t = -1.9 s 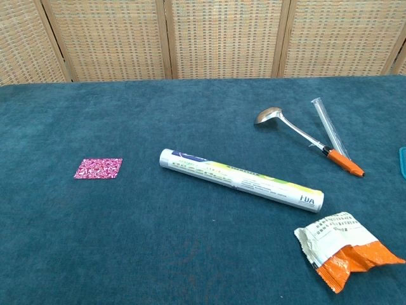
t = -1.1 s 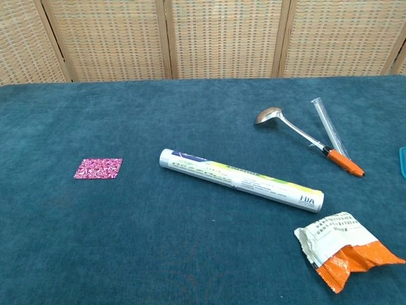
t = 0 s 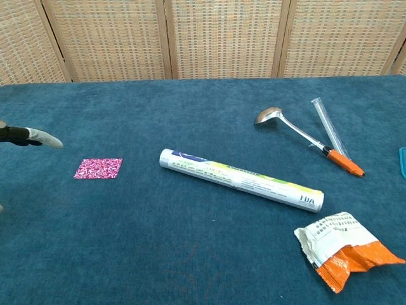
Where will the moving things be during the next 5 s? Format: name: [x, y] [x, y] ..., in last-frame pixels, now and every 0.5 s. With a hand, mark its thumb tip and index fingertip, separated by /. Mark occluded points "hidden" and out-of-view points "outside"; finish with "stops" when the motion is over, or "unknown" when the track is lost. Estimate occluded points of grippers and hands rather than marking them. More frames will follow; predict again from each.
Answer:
pink patterned playing card: [98, 168] [98, 168] [98, 168] [98, 168] [99, 169] [100, 173] [100, 184] [105, 200] stops
pink patterned playing card: hidden hidden hidden hidden hidden [98, 169] [98, 170] [98, 170] [98, 171] [98, 171] [79, 174]
robot hand: [1, 208]/[61, 146] [73, 178]/[96, 148] [89, 165]/[105, 153] [104, 172]/[114, 160] [108, 181]/[117, 167] [108, 192]/[119, 175] [101, 213]/[119, 189] [97, 240]/[122, 207] [103, 209]/[119, 182] [109, 200]/[120, 177] [88, 204]/[102, 181]

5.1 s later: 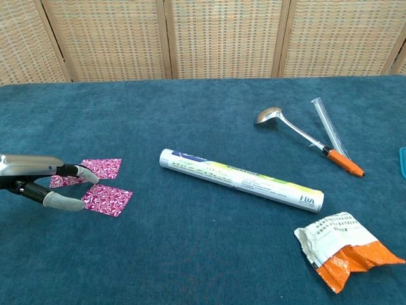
pink patterned playing card: [74, 175] [53, 180] [42, 182] stops
robot hand: [82, 206]/[97, 182] [57, 210]/[76, 184] [41, 194]/[63, 160] [39, 170]/[62, 125] [53, 167]/[74, 127] [79, 171]/[92, 140] [92, 175]/[101, 148] [94, 179]/[102, 152] [95, 181]/[102, 155] stops

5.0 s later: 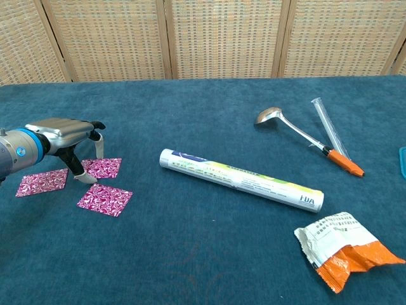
pink patterned playing card: [98, 168] [98, 168] [96, 165] [96, 167] [103, 181] [105, 194] [100, 199] stops
robot hand: [95, 181]/[100, 157] [96, 181]/[100, 158] [92, 177]/[98, 154] [89, 178]/[96, 156] [95, 193]/[104, 169] [95, 207]/[108, 179] [88, 210]/[104, 179] [72, 200]/[91, 165] [39, 192]/[54, 160] [40, 196]/[53, 166] [45, 193]/[55, 166]

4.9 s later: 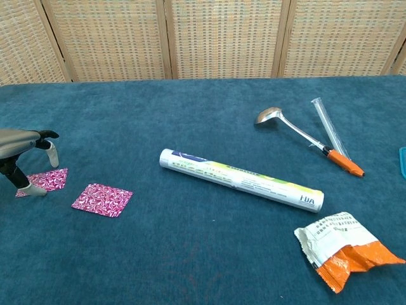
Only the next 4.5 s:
pink patterned playing card: [42, 182] [42, 182] [42, 183] [42, 183] [44, 180] [58, 175] [80, 182] [94, 191] [104, 199] [104, 199]
robot hand: [45, 193]/[55, 166] [46, 193]/[55, 168] [46, 194]/[55, 169] [46, 194]/[55, 170] [48, 190]/[56, 167] [60, 185]/[71, 161] [77, 194]/[93, 168] [90, 202]/[109, 175] [94, 204]/[119, 166] [82, 192]/[112, 133]

